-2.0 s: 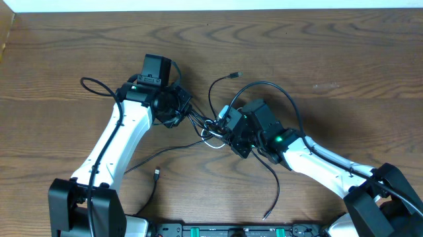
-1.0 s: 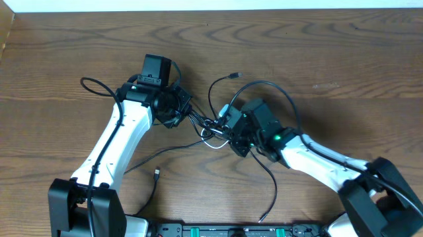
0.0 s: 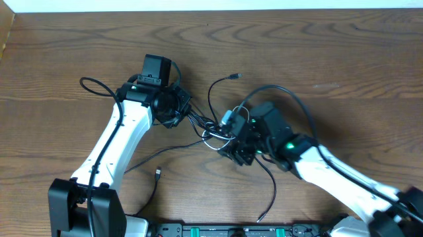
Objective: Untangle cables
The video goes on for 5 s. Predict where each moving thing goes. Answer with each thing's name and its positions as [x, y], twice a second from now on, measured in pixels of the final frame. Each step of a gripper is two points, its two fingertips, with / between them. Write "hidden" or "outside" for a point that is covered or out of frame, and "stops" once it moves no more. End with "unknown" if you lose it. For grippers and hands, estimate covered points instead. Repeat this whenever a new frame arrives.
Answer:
white cable: [227, 130] [226, 130] [228, 129] [249, 119] [234, 131] [223, 138] [223, 138] [219, 140] [221, 136] [229, 131] [228, 134]
robot's left gripper: [188, 110]/[189, 109] [188, 110]/[189, 109] [188, 110]/[189, 109] [187, 112]/[188, 110] [178, 115]/[180, 113] [173, 115]/[175, 112] stops
robot's right gripper: [219, 151]/[228, 134] [222, 139]/[223, 137] [230, 125]/[230, 125] [283, 100]/[283, 100] [363, 54]/[363, 54] [308, 84]/[318, 80] [231, 125]/[239, 114] [213, 134]/[218, 125] [224, 113]/[224, 113] [255, 99]/[255, 99] [305, 86]/[312, 82]

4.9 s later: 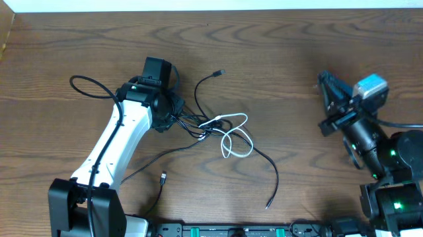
white cable: [230, 133] [222, 137] [221, 137] [220, 138] [219, 140] [219, 142] [219, 144] [219, 144] [219, 144] [229, 147] [238, 151]
black cable: [176, 147] [176, 147] [176, 147] [176, 147] [176, 147] [175, 148] [174, 149] [174, 149] [174, 150] [178, 152] [181, 154]
black cable: [221, 128] [221, 128] [221, 128] [221, 128] [221, 128] [218, 130] [215, 133] [215, 133] [215, 133] [219, 137] [224, 141]
robot's right gripper: [317, 77]/[318, 76] [241, 113]/[256, 97] [214, 133]/[222, 114] [202, 135]/[211, 121] [207, 128]/[207, 128] [240, 103]/[240, 103] [255, 120]/[263, 108] [206, 149]/[215, 128] [200, 153]/[207, 139] [205, 142]/[205, 142] [226, 125]/[226, 125]

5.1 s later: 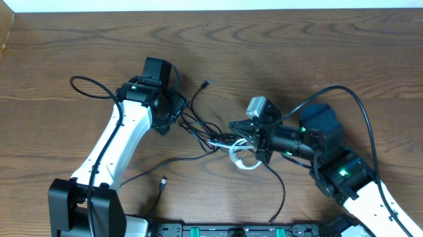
white cable: [240, 151] [241, 153] [241, 155] [242, 156] [241, 155] [257, 147] [276, 145] [271, 139] stops
robot's left gripper: [168, 124]/[181, 106] [172, 131]/[191, 108] [183, 132]/[204, 112] [181, 132]/[202, 111] [180, 132]/[201, 110] [179, 131]/[200, 110] stops
robot's right gripper: [230, 127]/[230, 127] [231, 143]/[237, 134] [222, 160]/[228, 149] [207, 147]/[207, 147] [216, 130]/[216, 130] [275, 117]/[275, 117] [326, 115]/[333, 117] [287, 123]/[319, 129] [271, 128]/[302, 130] [283, 123]/[314, 120] [273, 129]/[297, 125]

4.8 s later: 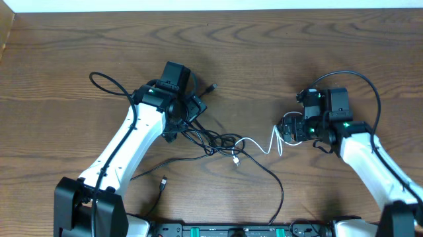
white cable: [271, 139] [267, 144] [268, 144] [267, 144] [266, 144] [267, 131] [267, 115] [268, 99] [340, 51] hidden hidden
robot's right gripper: [278, 126]/[305, 122] [268, 128]/[291, 126] [265, 127]/[284, 129] [253, 136]/[278, 140] [265, 131]/[282, 133] [255, 136]/[278, 137] [261, 142]/[271, 142] [270, 93]/[270, 93] [355, 37]/[355, 37] outside outside

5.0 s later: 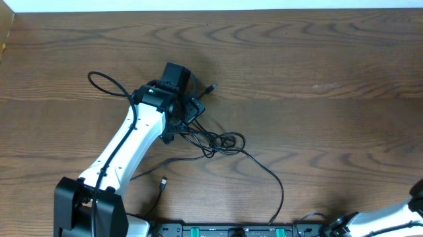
black cable: [184, 155] [184, 155] [184, 155] [184, 155] [185, 154] [191, 130] [202, 122] [205, 117] [208, 112] [219, 104] [251, 97]
black cable: [228, 144] [228, 144] [228, 144] [228, 144] [229, 144] [230, 118] [240, 113] [236, 110] [232, 107] [240, 100] [275, 91]
robot's left gripper: [172, 133]/[195, 112] [172, 133]/[195, 112] [172, 133]/[195, 112] [172, 133]/[195, 112] [188, 131]/[196, 123] [227, 79]/[227, 78] [250, 73]/[250, 72] [254, 68]/[254, 68] [256, 62]/[256, 61] [258, 55]/[258, 53] [240, 46]/[238, 40]
robot's right gripper: outside outside outside outside [335, 67]/[358, 83] [296, 107]/[312, 116] [276, 110]/[288, 118] [253, 109]/[267, 116] [228, 107]/[244, 116] [239, 113]/[254, 120] [306, 106]/[324, 118]

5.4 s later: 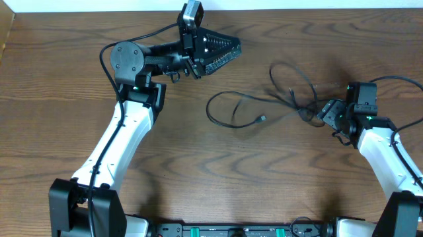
black cable: [263, 105] [257, 116] [254, 120] [254, 120] [252, 122] [256, 104] [266, 99] [273, 99] [277, 88] [254, 99] [251, 112]
black cable: [293, 100] [286, 110] [283, 114] [283, 114] [280, 102] [277, 89] [281, 88] [282, 97] [282, 95] [254, 112] [254, 118]
robot's left gripper: [238, 46]/[237, 40] [244, 66]/[243, 61] [243, 89]/[252, 75] [209, 108]/[227, 91] [199, 116]/[220, 102] [205, 111]/[227, 102] [226, 112]/[250, 112] [198, 104]/[224, 96] [144, 100]/[168, 84] [120, 84]/[133, 69] [134, 77]/[135, 76]
robot's right gripper: [326, 109]/[348, 124] [308, 98]/[332, 114] [285, 111]/[304, 123] [291, 122]/[305, 136] [295, 103]/[295, 103] [292, 83]/[292, 83] [289, 70]/[289, 70] [316, 75]/[316, 75] [340, 59]/[340, 59] [350, 78]/[351, 78] [337, 85]/[343, 87]

